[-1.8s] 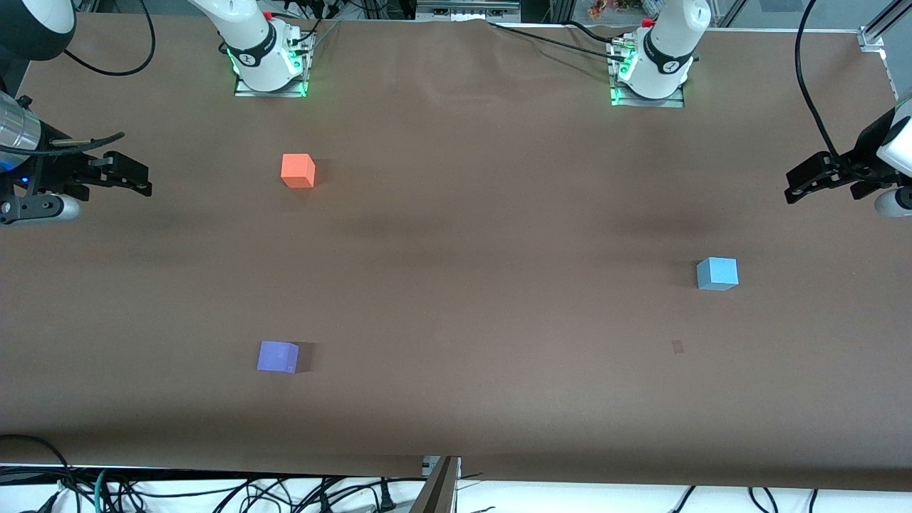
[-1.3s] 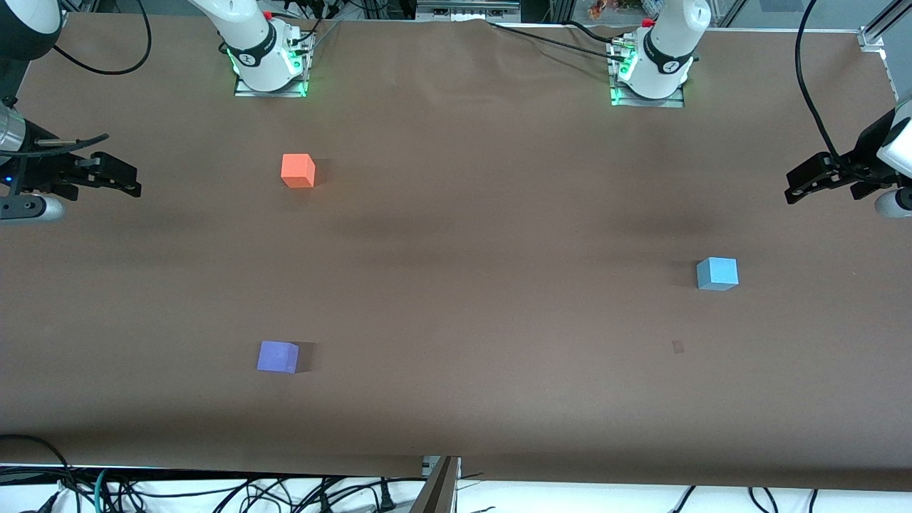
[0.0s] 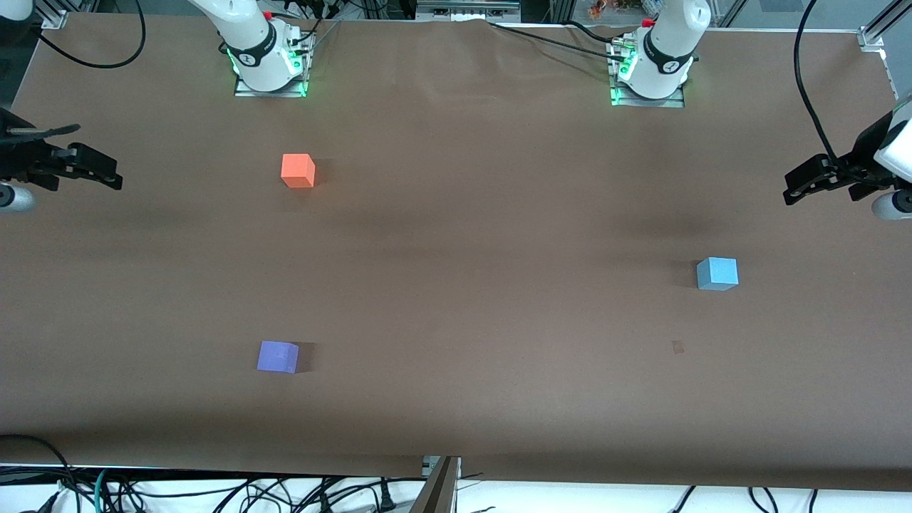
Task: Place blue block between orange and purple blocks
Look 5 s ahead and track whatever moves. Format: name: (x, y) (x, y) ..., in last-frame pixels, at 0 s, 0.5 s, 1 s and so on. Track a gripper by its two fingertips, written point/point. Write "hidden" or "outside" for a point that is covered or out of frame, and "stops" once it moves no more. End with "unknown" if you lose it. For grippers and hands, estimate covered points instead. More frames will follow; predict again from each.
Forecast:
robot's left gripper: (788, 199)/(848, 194) (770, 232)/(825, 227) (777, 274)/(824, 265) (705, 297)/(744, 292) (703, 285)/(742, 287) (712, 278)/(750, 282) (699, 280)/(737, 286) (702, 279)/(739, 285) (712, 277)/(750, 284) (708, 275)/(745, 282) (710, 276)/(737, 282)
robot's right gripper: (60, 185)/(119, 185) (67, 177)/(123, 176) (72, 178)/(128, 177) (76, 179)/(132, 178) stops

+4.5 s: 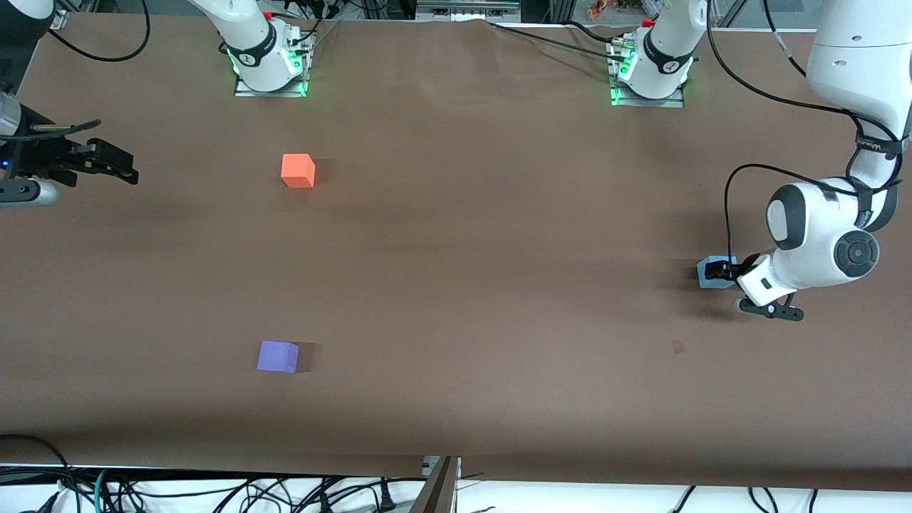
light blue block: (717, 272) (720, 273) (716, 277) (677, 296) (555, 280) (466, 269) (429, 269) stops
robot's left gripper: (708, 275)/(745, 282) (711, 277)/(736, 282) (713, 282)/(734, 287) (673, 300)/(695, 306) (543, 286)/(566, 288) (454, 264)/(477, 261) (416, 273)/(436, 269) (422, 275)/(461, 266) (505, 279)/(547, 259) (655, 268)/(701, 246) (740, 218)/(790, 202)
robot's right gripper: (78, 182)/(134, 179) (80, 183)/(136, 180) (81, 183)/(136, 181) (81, 183)/(137, 181) (83, 189)/(139, 186) (114, 212)/(167, 208) (133, 216)/(185, 211) (175, 243)/(222, 238) (256, 259)/(300, 267) (326, 269)/(362, 288) (377, 278)/(406, 301)

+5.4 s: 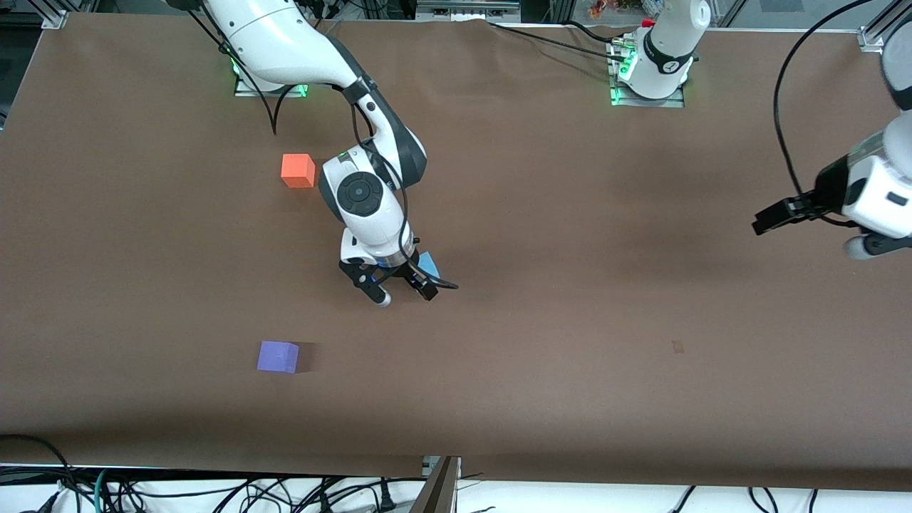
robot's left gripper: (758, 228)/(806, 214) (800, 208)/(853, 192) (798, 207)/(855, 202) (798, 206)/(856, 203) (797, 205)/(855, 202) (768, 176)/(828, 176) stops
robot's right gripper: (400, 271)/(427, 296) (400, 256)/(425, 283) (402, 252)/(427, 279) (402, 252)/(425, 280) (404, 254)/(426, 282) (406, 254)/(428, 283) (415, 262)/(437, 290) (413, 260)/(436, 289) (410, 259)/(432, 287) stops

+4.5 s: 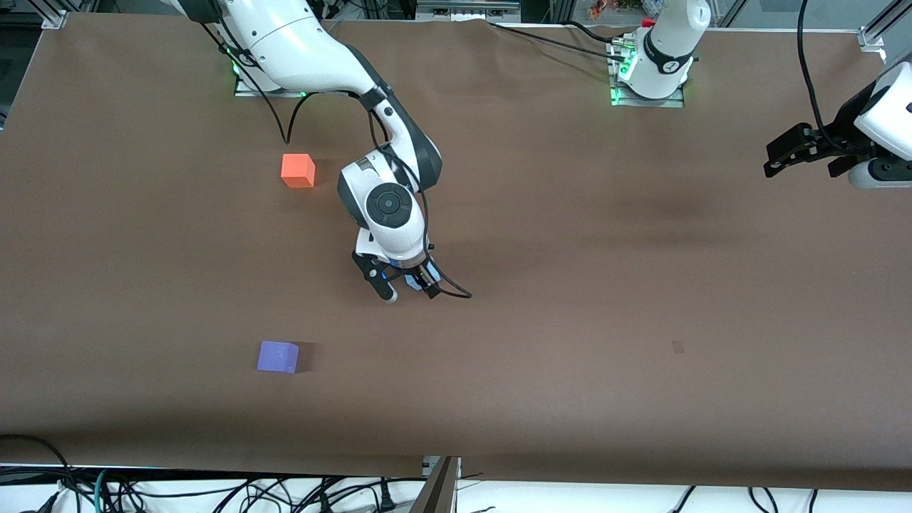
light blue block: (422, 271) (425, 271) (426, 271) (426, 271) (426, 271) (416, 276) (362, 279) (304, 274) (281, 263) stops
robot's right gripper: (406, 262)/(428, 291) (405, 260)/(427, 289) (407, 257)/(431, 287) (411, 254)/(434, 284) (412, 253)/(434, 282) (415, 264)/(430, 280) (358, 274)/(381, 283) (278, 265)/(302, 268) (266, 260)/(290, 261) (263, 261)/(295, 262) (243, 264)/(288, 263)

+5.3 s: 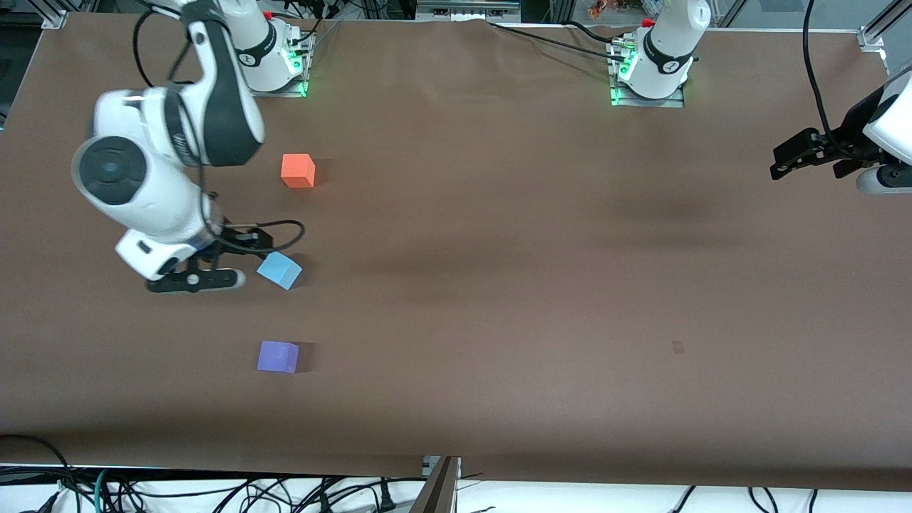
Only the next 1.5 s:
robot's right gripper: (211, 258)/(261, 255) (154, 238)/(210, 233) (120, 224)/(178, 218) (72, 188)/(132, 182)

